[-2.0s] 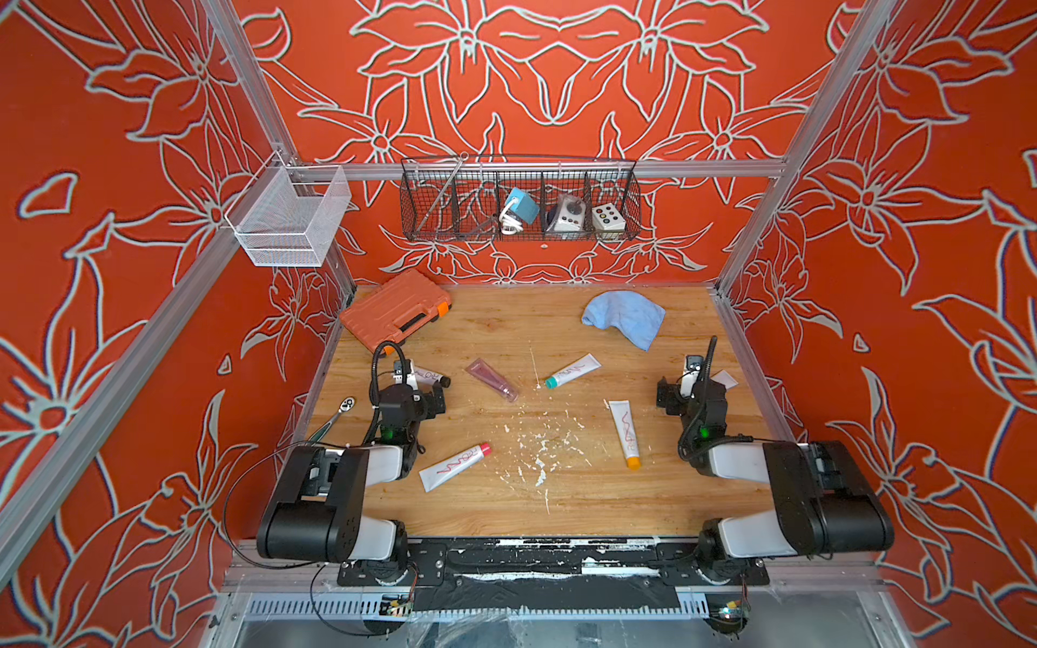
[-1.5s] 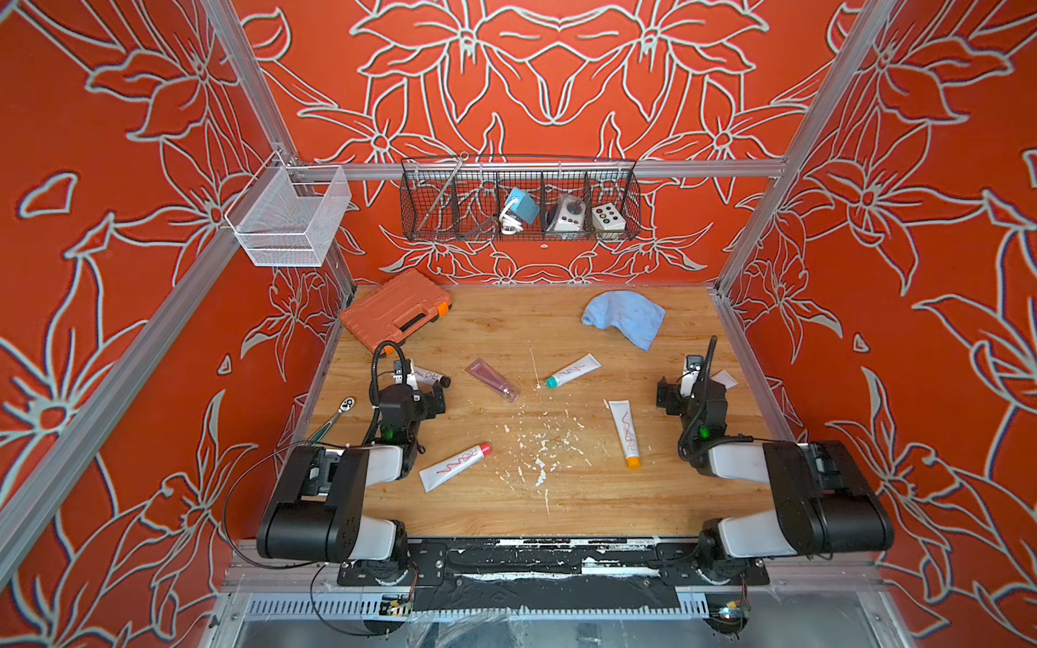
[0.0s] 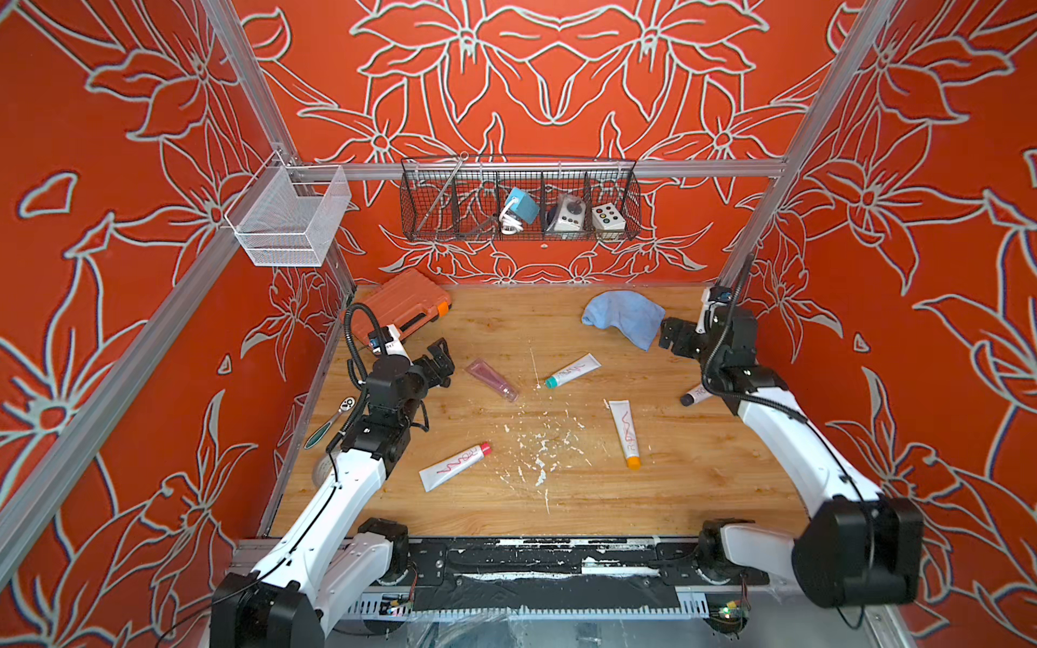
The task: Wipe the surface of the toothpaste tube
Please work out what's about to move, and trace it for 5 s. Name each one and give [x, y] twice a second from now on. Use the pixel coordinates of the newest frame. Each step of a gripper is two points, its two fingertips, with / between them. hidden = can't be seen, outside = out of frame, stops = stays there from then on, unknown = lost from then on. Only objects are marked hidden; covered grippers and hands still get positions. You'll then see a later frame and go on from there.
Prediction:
blue cloth: [625, 316] [625, 316] [625, 316] [625, 317] [625, 321] [625, 330] [632, 337] [638, 350] [642, 360] [640, 364] [640, 373]
robot's left gripper: [408, 357]/[443, 341] [424, 361]/[458, 346] [433, 363]/[466, 348] [437, 360]/[469, 346] [440, 361]/[471, 347] [464, 360]/[493, 352] [518, 371]/[545, 381] [545, 375]/[563, 386] [551, 381]/[566, 391] [556, 386]/[567, 394] [555, 389]/[564, 395]
robot's right gripper: [664, 322]/[704, 330] [635, 319]/[667, 327] [620, 314]/[650, 320] [613, 303]/[641, 309] [623, 315]/[628, 316] [630, 327]/[631, 327] [640, 330]/[641, 330] [651, 342]/[652, 342] [652, 349]/[654, 349] [652, 354]/[653, 354] [651, 362]/[652, 362]

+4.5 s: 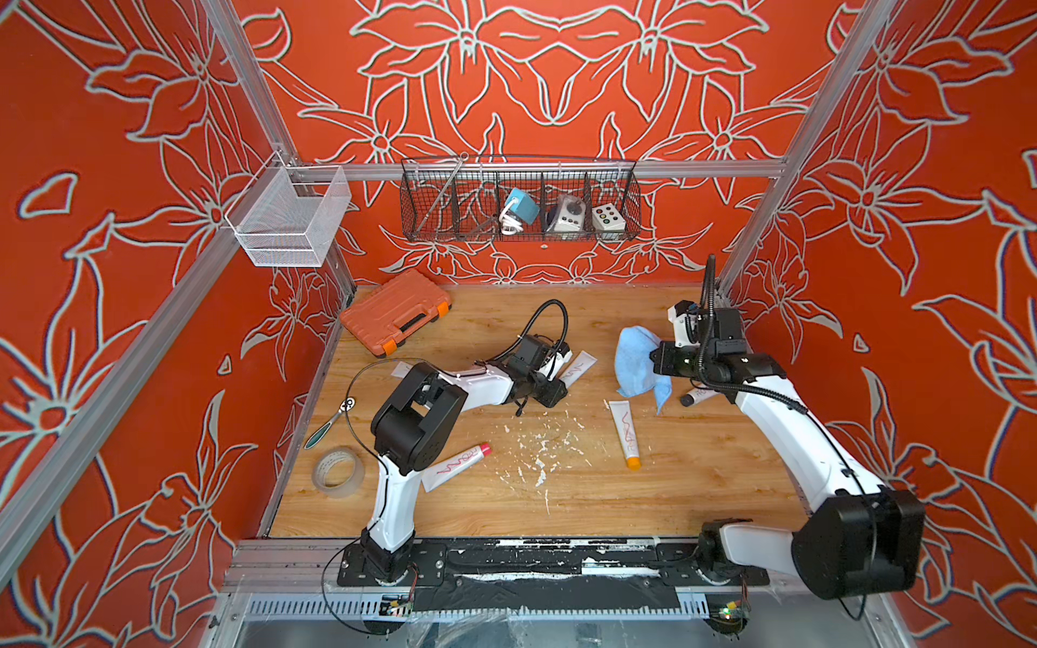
blue cloth: [640, 364] [640, 373] [635, 370] [616, 369] [595, 369] [591, 375] [587, 380] stops
robot's right gripper: [652, 354]/[653, 354] [651, 362]/[652, 362] [645, 361]/[646, 361] [634, 363]/[635, 363] [601, 358]/[602, 358] [586, 365]/[587, 366] [575, 377]/[576, 377] [562, 384]/[563, 384] [568, 374]/[569, 374] [585, 363]/[586, 364] [581, 372]/[582, 372]

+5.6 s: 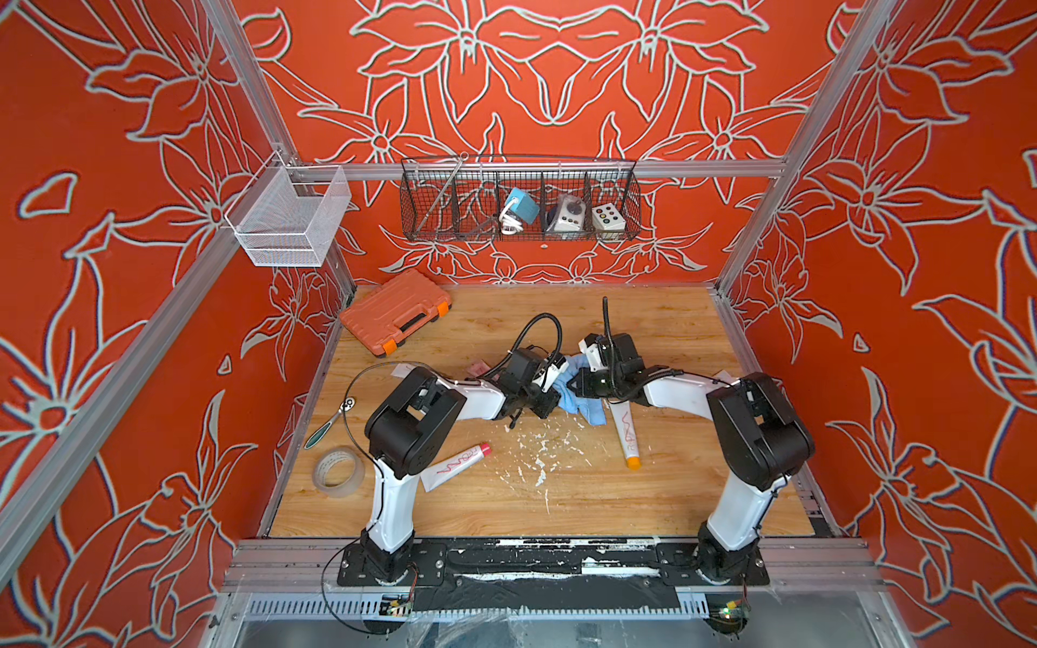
robot's right gripper: [567, 386]/[568, 386] [576, 380]/[577, 380] [594, 373]/[594, 373] [589, 375]/[590, 375] [570, 391]/[571, 391] [567, 403]/[567, 403] [568, 383]/[569, 383] [578, 376]/[579, 376] [592, 363]/[593, 363] [581, 370]/[582, 370] [562, 386]/[563, 386]

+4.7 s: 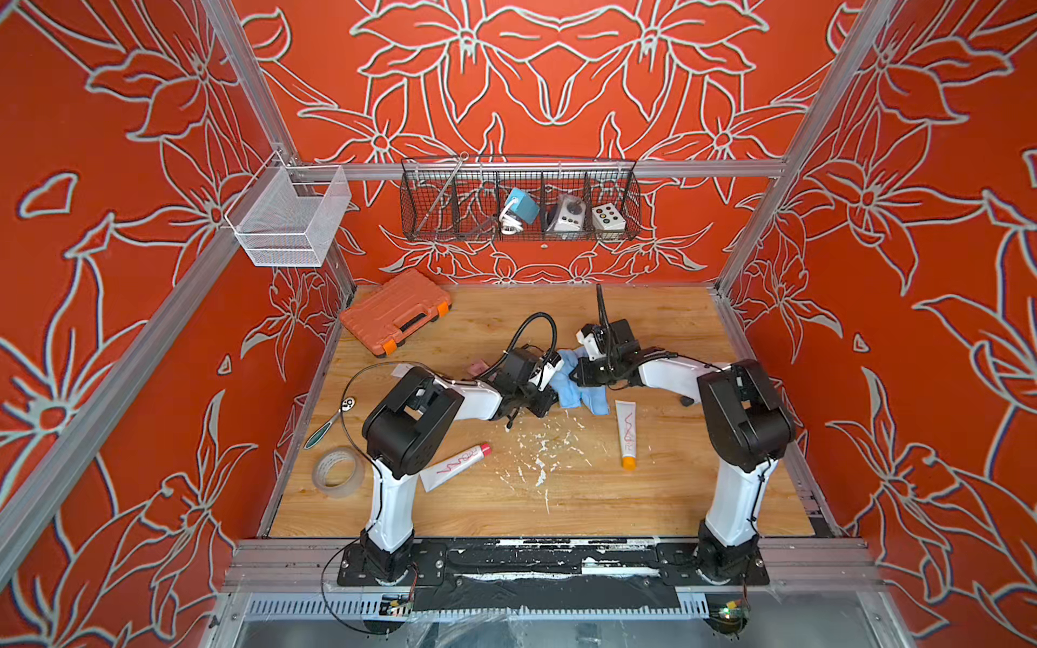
blue cloth: [578, 382] [574, 390] [589, 384] [614, 383] [624, 390] [628, 393] [629, 394] [631, 398] [628, 405] stops
white tube with teal cap: hidden hidden hidden [522, 336] hidden hidden hidden hidden [483, 329] stops
robot's left gripper: [553, 394]/[559, 399] [553, 394]/[559, 398] [542, 375]/[549, 378] [517, 351]/[525, 351] [488, 340]/[496, 339] [483, 342]/[490, 340] [474, 343]/[492, 339] [477, 344]/[496, 341] [491, 395]/[515, 391] [490, 396]/[517, 390] [499, 396]/[521, 392]
robot's right gripper: [569, 377]/[570, 377] [564, 387]/[565, 387] [588, 376]/[589, 376] [620, 373]/[621, 373] [627, 384]/[628, 383] [632, 385]/[633, 385] [632, 385]/[633, 385] [635, 387]/[636, 387] [633, 395]/[634, 395] stops

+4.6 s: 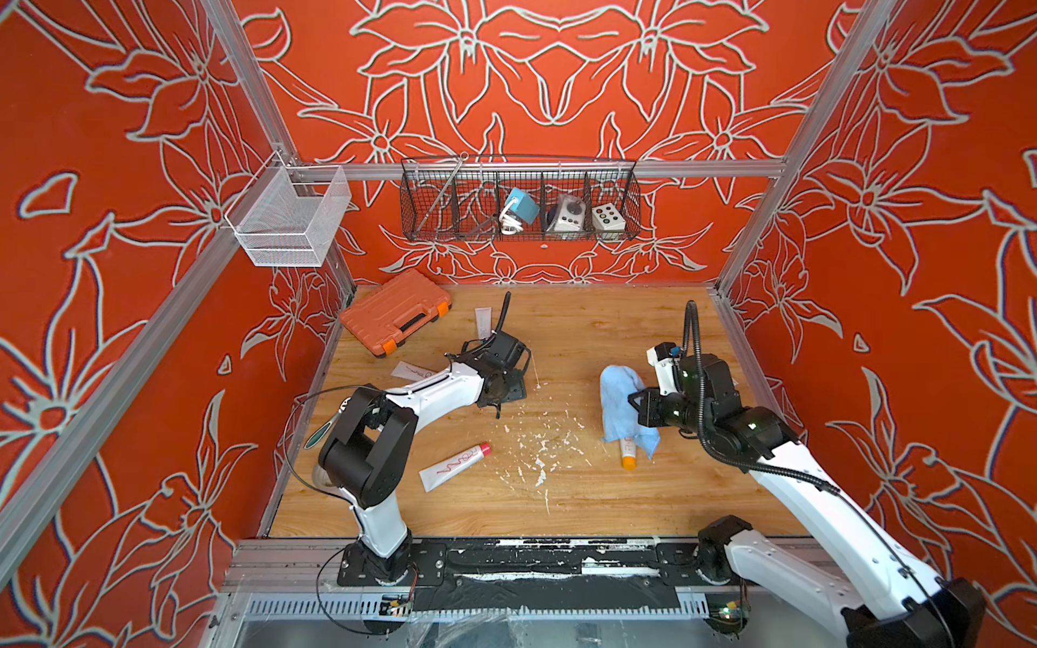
blue cloth: [625, 408] [625, 408] [625, 408] [625, 408] [625, 408] [625, 408] [625, 408] [625, 408] [625, 408] [624, 407] [604, 389]
robot's left gripper: [492, 394]/[518, 389] [499, 397]/[521, 393] [501, 400]/[522, 397] [502, 396]/[522, 392] [503, 398]/[515, 395] [501, 403]/[512, 400] [533, 417]/[544, 419] stops
robot's right gripper: [630, 398]/[631, 398] [629, 398]/[630, 398] [629, 398]/[630, 398] [629, 398]/[630, 398] [629, 398]/[631, 398] [629, 398]/[631, 398] [630, 398]/[631, 398] [630, 397]/[632, 397] [630, 397]/[632, 397] [628, 396]/[629, 396] [607, 377]/[608, 377]

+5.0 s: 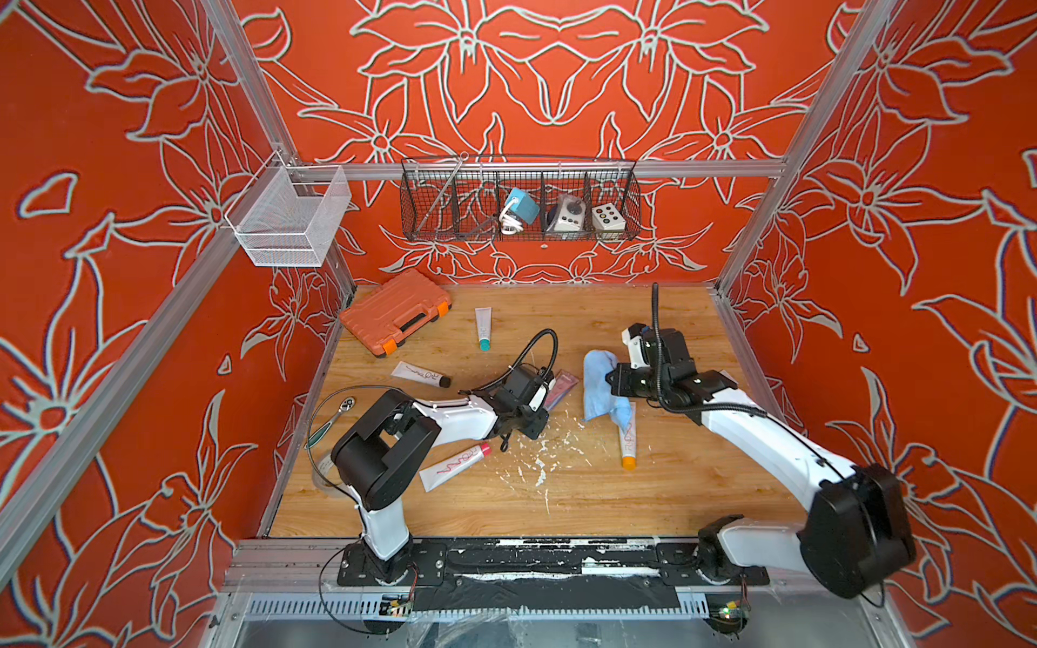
blue cloth: [604, 389] [581, 375] [572, 368] [565, 374] [565, 383] [564, 392] [563, 392] [567, 388] [574, 377] [572, 378] [565, 389]
robot's right gripper: [607, 377]/[608, 377] [582, 360]/[583, 360] [575, 356]/[576, 356] [563, 366]/[564, 366] [554, 385]/[555, 385] [544, 394]/[544, 394] [539, 397]/[539, 397] [550, 388]/[551, 388] [563, 377]/[564, 378] [560, 380]/[561, 380] [542, 397]/[543, 397]

